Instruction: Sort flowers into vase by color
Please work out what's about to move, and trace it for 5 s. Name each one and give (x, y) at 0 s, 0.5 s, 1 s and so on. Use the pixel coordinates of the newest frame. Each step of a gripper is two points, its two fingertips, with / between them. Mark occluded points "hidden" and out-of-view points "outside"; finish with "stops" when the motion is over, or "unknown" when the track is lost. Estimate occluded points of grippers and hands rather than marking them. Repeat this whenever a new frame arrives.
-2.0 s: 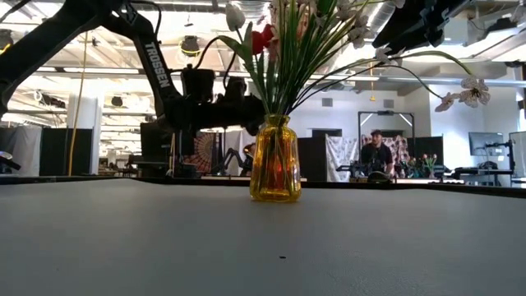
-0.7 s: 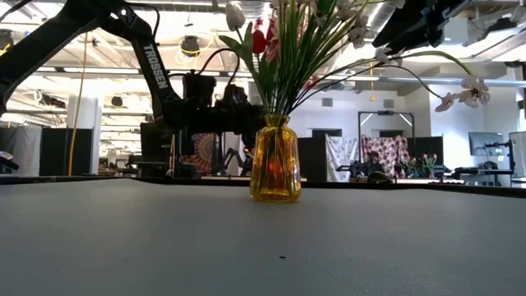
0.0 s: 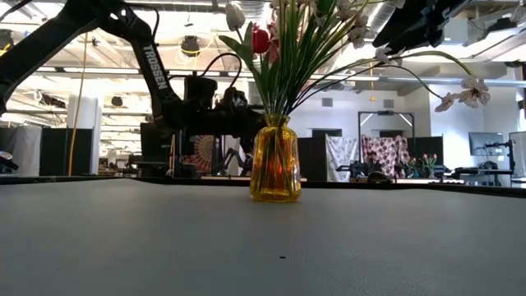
pink blossom flower stem: (280, 86) (279, 87) (276, 87) (271, 89) stops
robot's left gripper: (277, 122)/(277, 121) (275, 124)/(273, 118) (274, 121)/(270, 115) (271, 113)/(264, 104) (257, 112)/(249, 102) (245, 106)/(237, 96) (242, 72)/(236, 63) (227, 86)/(229, 81) (231, 51)/(232, 44) (230, 24)/(228, 15) (191, 39)/(189, 28)
robot's right gripper: (376, 48)/(383, 58) (376, 48)/(383, 58) (375, 46)/(382, 57) (375, 46)/(382, 57) (375, 46)/(382, 57) (375, 46)/(382, 57) (373, 39)/(380, 50) (368, 39)/(375, 49) (361, 38)/(366, 50) (372, 46)/(375, 57) (375, 52)/(375, 68)

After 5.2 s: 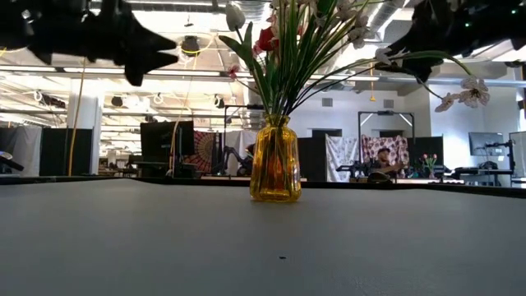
robot's left gripper: (179, 57)/(177, 46) (164, 69)/(162, 56) (161, 74)/(158, 63) (158, 84)/(156, 73) (158, 82)/(155, 72) (158, 83)/(155, 73) (157, 92)/(154, 83) (157, 67)/(153, 57) (149, 46)/(141, 34) (150, 67)/(143, 57) (143, 110)/(134, 103)
robot's right gripper: (377, 59)/(377, 70) (403, 62)/(403, 64) (412, 80)/(412, 81) (411, 96)/(411, 97) (408, 85)/(408, 86) (408, 92)/(408, 92) stops

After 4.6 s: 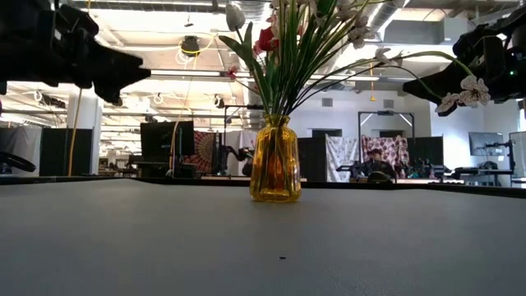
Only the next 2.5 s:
robot's left gripper: (150, 74)/(142, 64) (143, 110)/(135, 104) stops

